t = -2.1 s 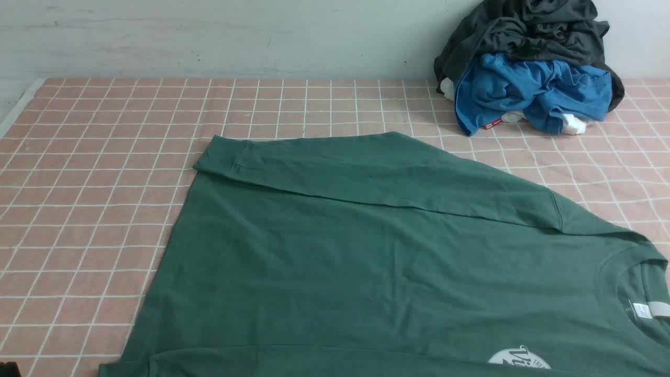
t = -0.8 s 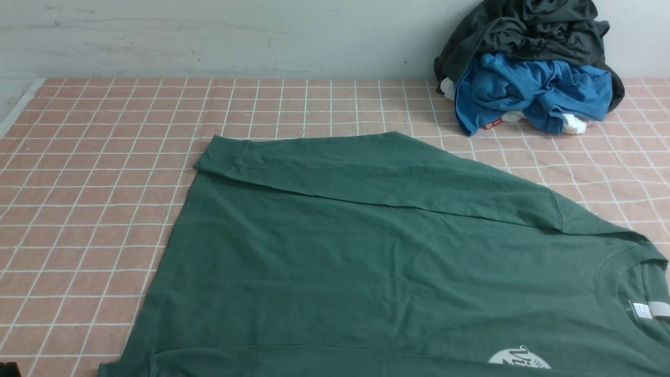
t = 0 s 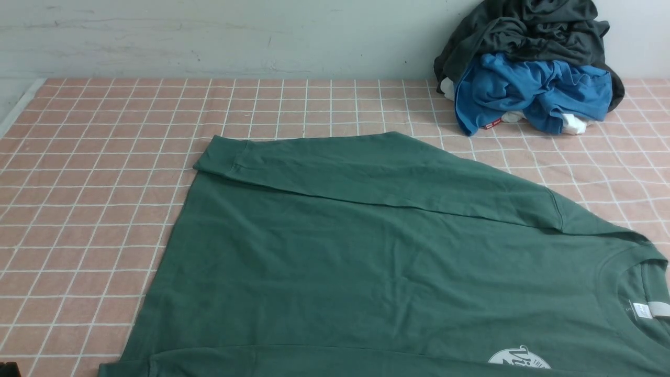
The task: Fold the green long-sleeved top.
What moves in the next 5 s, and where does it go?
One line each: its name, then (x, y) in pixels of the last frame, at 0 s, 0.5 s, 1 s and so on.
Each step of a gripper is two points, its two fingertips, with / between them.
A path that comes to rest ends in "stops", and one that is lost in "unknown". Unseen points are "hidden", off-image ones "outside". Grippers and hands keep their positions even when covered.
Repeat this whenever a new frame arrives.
robot's left gripper: (10, 376)/(10, 376) (10, 376)/(10, 376) (19, 375)/(19, 375) (71, 369)/(71, 369) (18, 301)/(18, 301) (82, 339)/(92, 346) (138, 345)/(171, 367) (163, 362)/(167, 365) (180, 228)/(182, 229) (214, 192)/(217, 194) (178, 176)/(215, 194)
robot's right gripper: outside outside outside outside outside (625, 347)/(625, 347) (619, 370)/(619, 370) (619, 368)/(619, 368) (615, 345)/(615, 345) (654, 330)/(654, 330) (649, 319)/(656, 316)

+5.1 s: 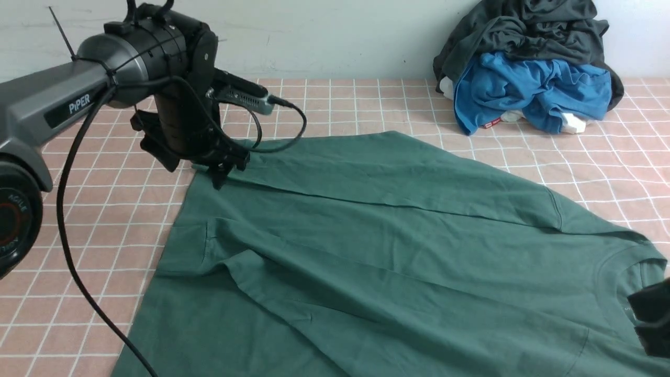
robot's left gripper: (177, 167)/(216, 183) (211, 171)/(247, 177) (230, 170)/(234, 171) (207, 149)/(210, 150) (186, 258)/(190, 259) (157, 310)/(184, 321) outside outside outside outside outside
robot's right gripper: (643, 309)/(652, 305) (606, 305)/(619, 299) (603, 301)/(616, 296) (604, 302)/(617, 296) (627, 315)/(641, 306) (634, 365)/(650, 353) outside outside outside outside outside

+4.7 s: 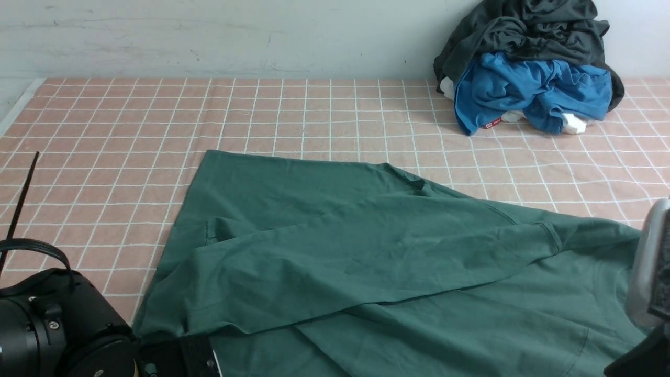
green long-sleeved top: (376, 281) (376, 281) (376, 281) (371, 269) (373, 250) (389, 231) (401, 220) (404, 221) (401, 218) stops
robot's left gripper: outside outside outside outside (157, 218)/(158, 219) (194, 151)/(195, 152) (182, 122)/(210, 139) (256, 171)/(259, 172) (269, 198)/(269, 198) (246, 157)/(246, 157) (227, 234)/(227, 234)
robot's right gripper: outside outside/(575, 376) outside (569, 365)/(568, 363) (553, 219)/(554, 217) (521, 173)/(523, 171) (543, 165)/(573, 150) (492, 200)/(522, 190) (489, 199)/(517, 186) (597, 223)/(633, 215) (640, 241)/outside

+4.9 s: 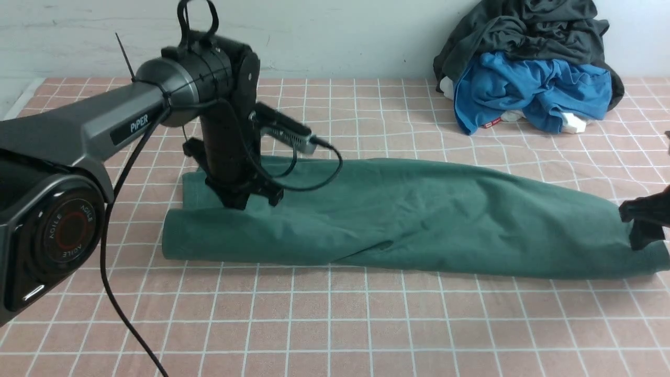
green long-sleeved top: (398, 218) (393, 221) (411, 212) (402, 207) (340, 218) (337, 221) (334, 223) stops
robot's left gripper: (235, 209)/(235, 209) (220, 237)/(220, 237) (180, 157)/(180, 157) (99, 61)/(99, 61) (4, 7)/(4, 7) (5, 61)/(5, 61) outside outside outside outside outside
robot's right gripper: (639, 244)/outside (622, 258)/(663, 263) (667, 219)/outside (492, 58)/(496, 56) (253, 186)/(256, 184) (246, 164)/(278, 141) (263, 243)/(293, 221) (283, 131)/(317, 104) (416, 154)/(427, 144) (605, 193)/(605, 193) (607, 204)/(607, 204)

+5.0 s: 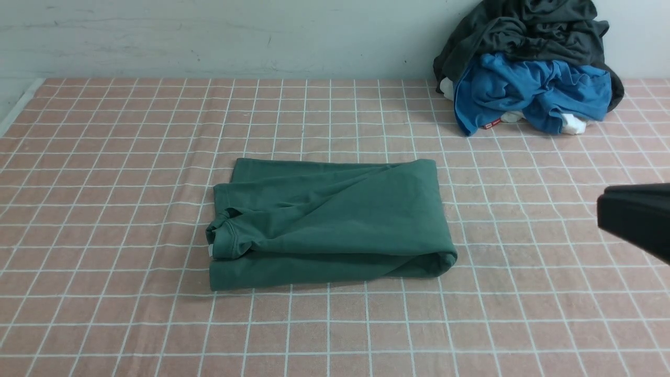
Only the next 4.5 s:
robot's left gripper: outside outside outside outside outside (4, 356)/(4, 356) (13, 372)/(13, 372) stops
robot's right gripper: (607, 204)/(607, 204) outside outside outside stops

